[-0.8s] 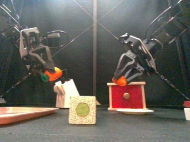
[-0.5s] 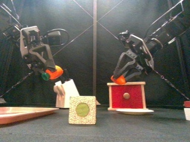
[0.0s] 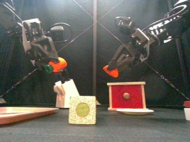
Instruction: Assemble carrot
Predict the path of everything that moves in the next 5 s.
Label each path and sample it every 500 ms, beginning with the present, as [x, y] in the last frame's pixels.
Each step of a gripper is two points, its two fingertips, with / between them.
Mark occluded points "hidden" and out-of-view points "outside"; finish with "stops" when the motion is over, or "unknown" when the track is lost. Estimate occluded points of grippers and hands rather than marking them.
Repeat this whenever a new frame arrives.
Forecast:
orange carrot top with green stem: [57, 66] [69, 48] [77, 39] [76, 40] [73, 39] [74, 41] [74, 44] [73, 44] [72, 44] [70, 45] [71, 45]
orange conical carrot tip: [111, 71] [101, 67] [94, 63] [95, 60] [97, 58] [94, 54] [90, 53] [84, 56] [79, 57] [75, 57] [74, 57]
left gripper: [57, 62]/[54, 68] [71, 43]/[68, 53] [81, 33]/[77, 46] [79, 34]/[75, 46] [76, 33]/[72, 44] [77, 36]/[73, 46] [77, 39]/[73, 48] [77, 39]/[72, 48] [76, 39]/[70, 49] [74, 40]/[68, 50] [75, 40]/[69, 50]
right gripper: [109, 69]/[114, 71] [99, 65]/[103, 66] [92, 61]/[96, 62] [93, 59]/[96, 58] [95, 57]/[98, 55] [92, 56]/[96, 53] [88, 56]/[92, 51] [83, 60]/[86, 54] [78, 61]/[81, 54] [74, 61]/[77, 53] [73, 62]/[76, 54]

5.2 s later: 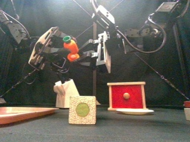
orange carrot top with green stem: [71, 45] [71, 45] [70, 46] [70, 46] [70, 48] [69, 50] [68, 50] [67, 50] [67, 49] [67, 47] [66, 45]
orange conical carrot tip: [73, 58] [73, 58] [73, 58] [73, 57] [73, 56] [73, 55] [72, 55] [71, 54] [70, 54] [70, 52] [69, 50]
left gripper: [75, 40]/[69, 50] [75, 40]/[69, 50] [75, 41]/[69, 51] [75, 41]/[68, 52] [74, 43]/[67, 53] [73, 44]/[66, 54] [72, 44]/[66, 55] [71, 44]/[65, 55] [71, 43]/[65, 56] [71, 40]/[64, 58] [72, 38]/[63, 59]
right gripper: [73, 62]/[76, 54] [73, 62]/[76, 54] [73, 62]/[76, 54] [72, 61]/[75, 53] [72, 60]/[75, 52] [72, 59]/[74, 51] [71, 59]/[73, 51] [70, 59]/[73, 50] [70, 58]/[72, 50] [69, 57]/[72, 48] [68, 55]/[71, 46]

